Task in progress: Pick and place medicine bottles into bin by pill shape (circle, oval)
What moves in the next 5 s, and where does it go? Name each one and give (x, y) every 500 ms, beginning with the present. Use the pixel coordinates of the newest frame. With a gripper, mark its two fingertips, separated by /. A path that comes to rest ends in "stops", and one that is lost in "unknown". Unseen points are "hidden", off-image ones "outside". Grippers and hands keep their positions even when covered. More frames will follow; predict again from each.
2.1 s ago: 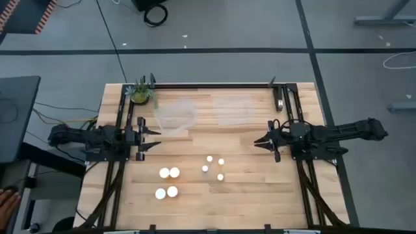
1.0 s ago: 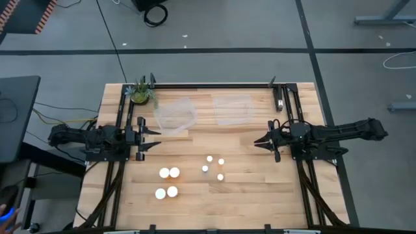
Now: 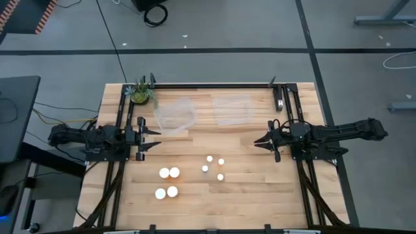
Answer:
robot's right gripper: (254, 145)/(254, 142) (254, 145)/(254, 142) (254, 145)/(254, 142) (255, 125)/(255, 122) (254, 126)/(254, 124) (248, 127)/(249, 125) (235, 136)/(235, 134) (227, 151)/(227, 148) (221, 160)/(220, 154) (220, 168)/(218, 160) (220, 168)/(218, 157)

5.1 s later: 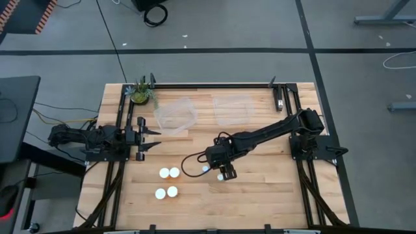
robot's right gripper: (220, 168)/(218, 158) (222, 170)/(219, 159) (221, 168)/(219, 160) (220, 164)/(219, 158) (221, 154)/(220, 148) (226, 135)/(226, 129) (231, 111)/(232, 105) (239, 105)/(240, 101) stops

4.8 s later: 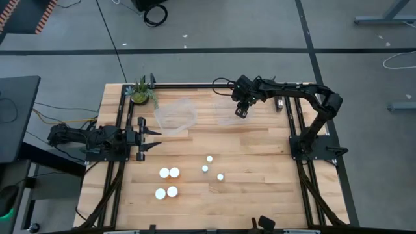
robot's right gripper: (238, 107)/(240, 102) (238, 107)/(240, 103) (237, 108)/(239, 103) (237, 107)/(239, 103) (238, 109)/(239, 104) (238, 107)/(240, 103) (239, 109)/(241, 104) (239, 110)/(242, 103) (235, 105)/(239, 97) (222, 117)/(224, 108) (215, 145)/(214, 134)

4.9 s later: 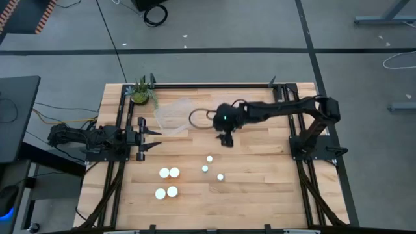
small beige bottle with white cap: (209, 159) (209, 159) (209, 159) (209, 159) (209, 159) (209, 159) (209, 159) hidden hidden (229, 105) (230, 105)
robot's right gripper: (216, 138)/(216, 128) (213, 160)/(211, 149) (209, 164)/(206, 153) (209, 167)/(205, 156) (209, 165)/(206, 155) (210, 163)/(208, 156) (210, 160)/(209, 154) (216, 140)/(216, 134) (223, 115)/(223, 109) (226, 106)/(227, 101) (228, 109)/(230, 104)

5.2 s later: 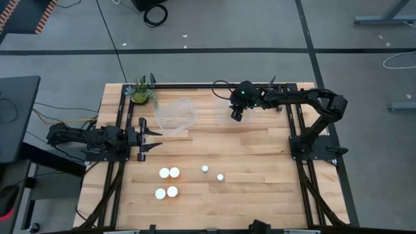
robot's right gripper: (229, 107)/(231, 102) (229, 107)/(232, 101) (230, 106)/(233, 99) (217, 112)/(220, 103) (208, 141)/(208, 131) (204, 173)/(201, 162) (202, 173)/(199, 163) (206, 172)/(203, 162) (206, 170)/(205, 165) (206, 170)/(204, 165) (205, 167)/(204, 162)

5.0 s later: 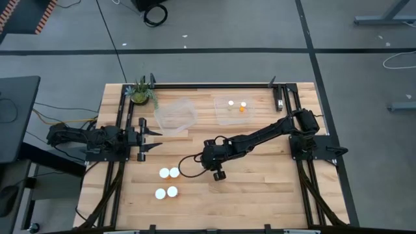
small purple bottle with white cap: (204, 166) (203, 162) (207, 149) (215, 131) (221, 120) (226, 113) (222, 114) stops
robot's right gripper: (205, 167)/(204, 162) (205, 163)/(204, 159) (210, 151)/(209, 146) (218, 133)/(218, 129) (226, 117)/(227, 113) (227, 115)/(227, 112) (224, 117)/(225, 113) (223, 115)/(224, 111) (222, 116)/(224, 111) stops

